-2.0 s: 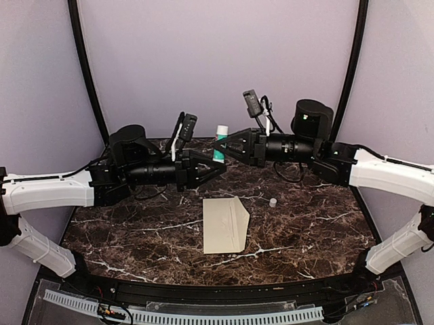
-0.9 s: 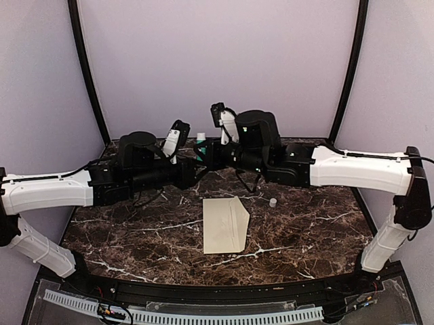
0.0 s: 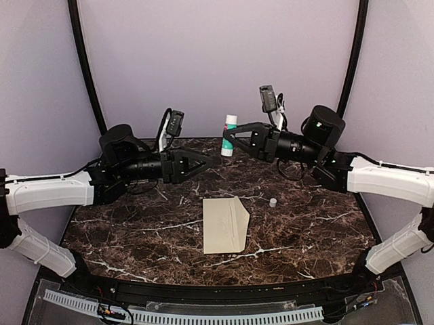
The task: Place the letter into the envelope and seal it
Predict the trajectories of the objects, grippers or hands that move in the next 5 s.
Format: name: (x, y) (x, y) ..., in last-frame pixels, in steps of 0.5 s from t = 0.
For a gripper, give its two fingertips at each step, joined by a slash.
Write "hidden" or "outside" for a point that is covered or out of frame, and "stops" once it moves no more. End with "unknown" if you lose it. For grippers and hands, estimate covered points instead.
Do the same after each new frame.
green and white glue stick: (229, 135) (216, 143) (216, 144) (210, 147) (204, 150) (199, 149) (201, 147) (209, 157) (208, 156) (202, 151) (194, 154)
robot's left gripper: (213, 159)/(212, 163) (221, 158)/(218, 161) (221, 159)/(220, 161) (219, 158)/(220, 160) (206, 158)/(210, 159) (200, 162)/(205, 163) (206, 161)/(208, 163) (213, 174)/(212, 176) (210, 167)/(211, 169) (200, 161)/(204, 163) (191, 165)/(196, 167)
robot's right gripper: (224, 134)/(224, 132) (211, 143)/(211, 141) (211, 142)/(211, 141) (209, 142)/(210, 141) (196, 146)/(201, 144) (193, 151)/(203, 149) (213, 143)/(219, 138) (207, 156)/(206, 153) (205, 150)/(205, 148) (196, 145)/(200, 144) (189, 150)/(194, 150)

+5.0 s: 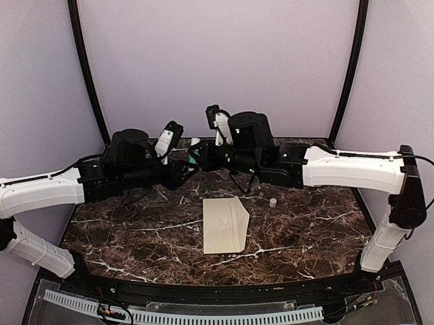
green and white glue stick: (193, 154) (196, 153) (202, 154) (207, 156) (206, 152) (196, 144) (194, 149) (200, 147) (213, 153) (212, 148) (200, 142)
robot's left gripper: (191, 165)/(196, 167) (194, 162)/(198, 164) (207, 167)/(206, 170) (212, 172)/(211, 175) (207, 162)/(208, 165) (194, 154)/(199, 157) (191, 160)/(197, 163) (196, 154)/(201, 157) (213, 168)/(213, 172) (214, 165)/(214, 168) (192, 152)/(198, 156)
robot's right gripper: (189, 151)/(195, 150) (218, 137)/(234, 135) (218, 151)/(216, 143) (205, 156)/(203, 153) (202, 148)/(203, 146) (189, 140)/(194, 139) (189, 147)/(196, 148) (222, 136)/(236, 135) (221, 148)/(218, 140) (211, 148)/(210, 146) (191, 137)/(196, 137)

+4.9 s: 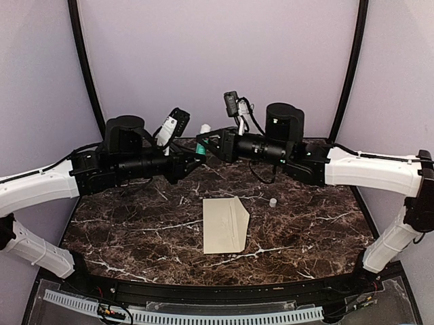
green and white glue stick: (201, 143) (195, 141) (194, 139) (202, 144) (205, 148) (199, 143) (196, 150) (194, 140) (204, 149) (207, 153) (200, 149)
robot's left gripper: (199, 154)/(204, 158) (189, 155)/(195, 158) (185, 146)/(190, 148) (205, 162)/(206, 165) (208, 165)/(207, 168) (201, 157)/(204, 160) (192, 162)/(197, 165) (194, 153)/(198, 155) (207, 165)/(207, 168) (209, 169)/(208, 172) (202, 160)/(205, 163)
robot's right gripper: (197, 139)/(200, 138) (190, 141)/(195, 141) (214, 132)/(233, 130) (217, 142)/(217, 135) (204, 149)/(204, 145) (196, 141)/(198, 140) (192, 149)/(197, 149) (204, 142)/(217, 138) (208, 147)/(210, 143) (204, 152)/(204, 150) (197, 144)/(200, 142)

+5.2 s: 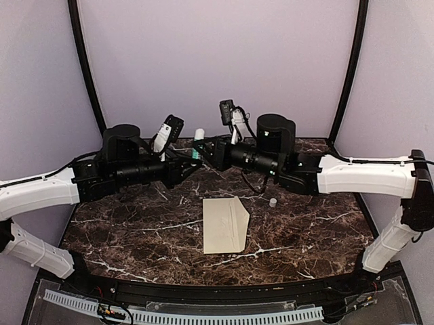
green and white glue stick: (197, 147) (198, 149) (216, 146) (224, 145) (218, 149) (218, 148) (216, 143) (215, 145) (214, 155) (211, 153) (208, 147)
robot's left gripper: (196, 160)/(201, 163) (192, 161)/(198, 164) (196, 158)/(210, 172) (213, 162)/(218, 170) (217, 164)/(219, 169) (219, 163)/(220, 165) (217, 157)/(218, 160) (207, 154)/(213, 161) (203, 141)/(210, 146) (210, 149)/(214, 151) (213, 149)/(215, 151)
robot's right gripper: (193, 145)/(197, 144) (192, 147)/(197, 146) (223, 140)/(227, 140) (223, 140)/(224, 139) (218, 146)/(218, 144) (217, 147)/(217, 144) (213, 151)/(213, 149) (213, 152)/(213, 150) (212, 163)/(213, 161) (209, 160)/(210, 158) (206, 165)/(207, 163)

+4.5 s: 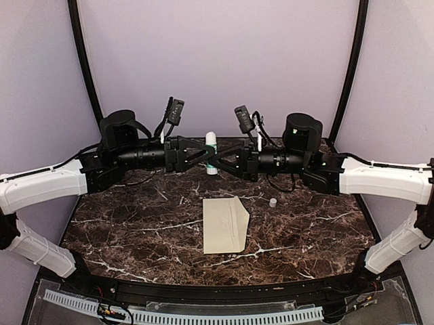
green and white glue stick: (212, 153) (208, 147) (205, 142) (195, 124) (195, 120) (196, 119) (216, 118) (224, 136) (224, 146) (223, 149) (223, 152)
robot's left gripper: (209, 148)/(214, 151) (213, 149)/(216, 151) (213, 147)/(215, 148) (197, 114)/(198, 113) (196, 109)/(197, 108) (197, 109)/(197, 107) (195, 122)/(200, 116) (210, 139)/(212, 135) (215, 147)/(214, 144) (217, 150)/(217, 147) (217, 150)/(217, 149)
robot's right gripper: (209, 161)/(210, 158) (206, 165)/(207, 163) (206, 163)/(210, 158) (214, 139)/(219, 138) (201, 128)/(201, 131) (198, 126)/(198, 127) (214, 127)/(214, 128) (228, 145)/(230, 144) (229, 153)/(230, 151) (228, 156)/(229, 154) (228, 158)/(229, 156)

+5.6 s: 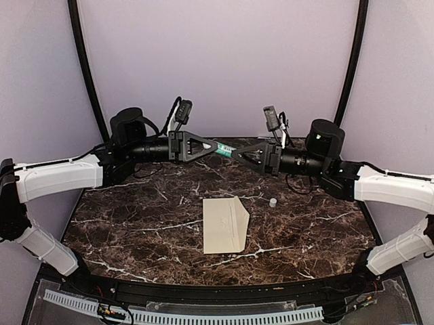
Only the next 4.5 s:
green and white glue stick: (223, 150) (223, 147) (222, 147) (231, 153) (244, 160) (250, 177) (243, 201) (238, 209) (236, 212) (235, 213)
robot's left gripper: (216, 148)/(217, 147) (216, 145)/(216, 144) (215, 145)/(215, 144) (215, 146)/(215, 144) (202, 157)/(206, 155) (203, 204)/(213, 206) (213, 214)/(219, 216) (213, 221)/(218, 222) stops
robot's right gripper: (232, 154)/(236, 152) (224, 149)/(226, 149) (219, 148)/(220, 148) (218, 146)/(219, 147) (242, 140)/(244, 141) (246, 175)/(250, 175) (238, 205)/(242, 204) (232, 212)/(236, 211) (230, 216)/(234, 215) (229, 218)/(234, 217)

